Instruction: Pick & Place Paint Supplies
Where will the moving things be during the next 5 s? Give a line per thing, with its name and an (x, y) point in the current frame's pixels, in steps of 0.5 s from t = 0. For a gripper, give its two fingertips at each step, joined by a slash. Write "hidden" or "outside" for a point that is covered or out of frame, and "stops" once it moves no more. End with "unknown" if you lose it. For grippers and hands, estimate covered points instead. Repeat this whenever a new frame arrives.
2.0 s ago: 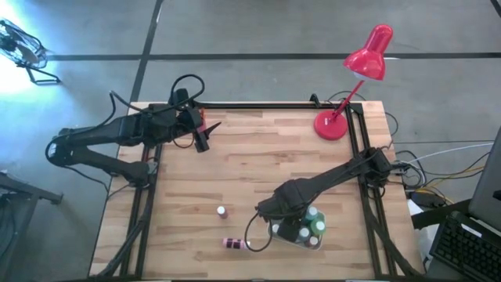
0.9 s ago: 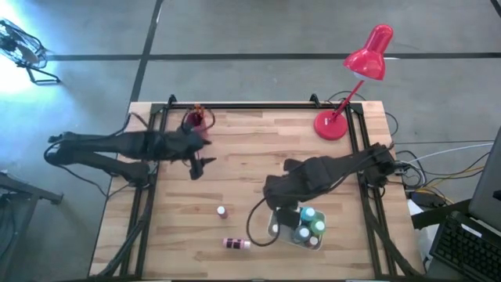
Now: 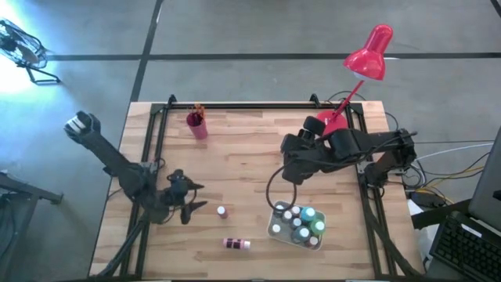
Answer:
small mauve paint bottle with white cap: (222, 212) (222, 212) (222, 212) (222, 212) (222, 212) (222, 212) (223, 209) (234, 200) (248, 189) (255, 184) (259, 183)
robot's left gripper: (204, 186)/(208, 201) (201, 202)/(203, 217) (204, 206)/(207, 220) (213, 203)/(217, 218) (222, 204)/(225, 219) (226, 209)/(227, 218) (227, 216)/(226, 222) (234, 203)/(232, 210) (249, 181)/(247, 188) (267, 181)/(265, 188) (268, 180)/(267, 187)
robot's right gripper: (287, 150)/(291, 140) (287, 146)/(290, 138) (286, 143)/(290, 135) (286, 142)/(290, 132) (286, 140)/(290, 131) (287, 139)/(290, 133) (285, 145)/(286, 141) (262, 176)/(263, 169) (260, 188)/(259, 176) (262, 188)/(262, 171) (265, 193)/(264, 177)

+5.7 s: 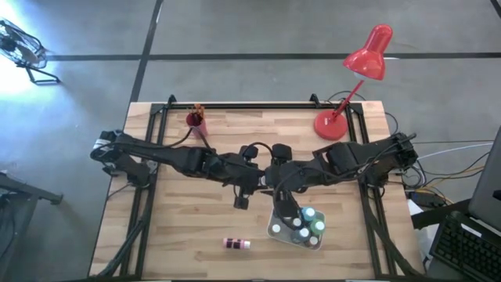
small mauve paint bottle with white cap: (263, 182) (266, 181) (269, 181) hidden hidden (282, 217) stops
robot's left gripper: (269, 177)/(268, 184) (268, 177)/(267, 185) (254, 167)/(254, 184) (239, 155)/(242, 173) (235, 152)/(238, 170) stops
robot's right gripper: (262, 193)/(261, 178) (262, 188)/(261, 180) (273, 186)/(274, 180) (277, 207)/(277, 200) (273, 221)/(273, 214) (281, 221)/(280, 214) (279, 225)/(278, 219) (279, 220)/(278, 214) (274, 223)/(273, 217) (278, 221)/(277, 215) (279, 221)/(278, 215)

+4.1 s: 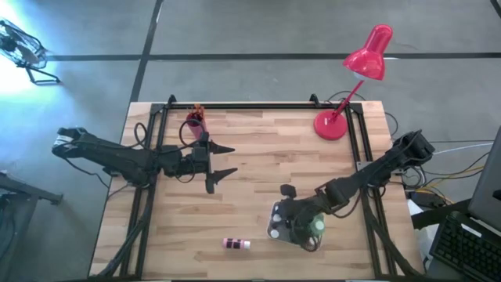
robot's left gripper: (235, 149)/(238, 168) (235, 149)/(238, 168) (235, 149)/(238, 168) (235, 150)/(238, 168) (235, 150)/(238, 168) (235, 149)/(238, 168) (235, 150)/(238, 168) (235, 150)/(238, 168) (235, 150)/(238, 168) (234, 161)/(235, 179) (228, 189)/(225, 205)
robot's right gripper: (274, 223)/(273, 217) (279, 221)/(278, 215) (279, 222)/(278, 216) (276, 223)/(275, 217) (275, 218)/(275, 212) (275, 216)/(275, 210) (274, 216)/(275, 211) (274, 217)/(274, 212) (273, 220)/(274, 209) (273, 216)/(272, 206) (269, 206)/(269, 200)

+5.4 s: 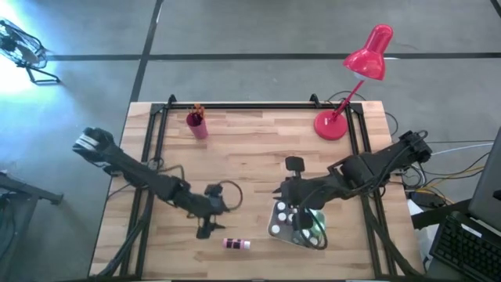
pink paint bottle with black label: (236, 244) (236, 244) (236, 244) (239, 243) (244, 236) (253, 223) (261, 211) (265, 204) stops
robot's left gripper: (229, 211)/(226, 227) (234, 231)/(233, 248) (230, 232)/(230, 249) (231, 237)/(231, 244) (242, 228)/(242, 235) (251, 214)/(251, 222) (259, 205)/(259, 213) (261, 202)/(261, 210) stops
robot's right gripper: (274, 198)/(274, 194) (288, 188)/(288, 180) (288, 189)/(288, 180) (288, 186)/(288, 182) (288, 190)/(288, 187) (283, 209)/(282, 201) (278, 218)/(276, 205) (274, 212)/(273, 195) (269, 206)/(269, 192) (269, 205)/(269, 194) (270, 205)/(270, 197)

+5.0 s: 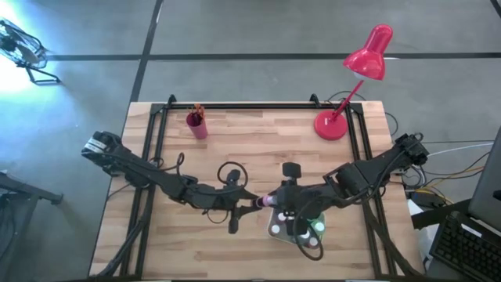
pink paint bottle with black label: (265, 201) (271, 207) (274, 221) (275, 230) hidden hidden hidden hidden hidden hidden (286, 233)
robot's left gripper: (262, 199)/(262, 207) (252, 181)/(255, 200) (232, 170)/(237, 187) (228, 166)/(232, 183) (228, 168)/(233, 184) (228, 168)/(233, 185) (228, 168)/(233, 185) (228, 168)/(233, 185) (228, 168)/(233, 185) (229, 169)/(233, 186) (216, 164)/(216, 181)
robot's right gripper: (270, 205)/(270, 197) (276, 207)/(276, 200) (280, 225)/(280, 217) (284, 237)/(284, 230) (286, 236)/(287, 229) (286, 237)/(287, 230) (286, 234)/(286, 227) (285, 235)/(286, 229) (284, 235)/(285, 228) (286, 236)/(287, 226) (287, 218)/(287, 213)

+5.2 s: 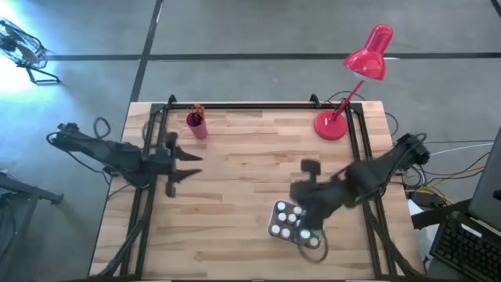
robot's left gripper: (205, 160)/(205, 171) (186, 159)/(186, 159) (179, 159)/(179, 159) (192, 170)/(192, 170) (197, 167)/(197, 168) stops
robot's right gripper: (291, 201)/(291, 200) (295, 174)/(295, 174) (311, 162)/(311, 162) (320, 161)/(320, 161) (319, 155)/(319, 155) (318, 157)/(318, 157) stops

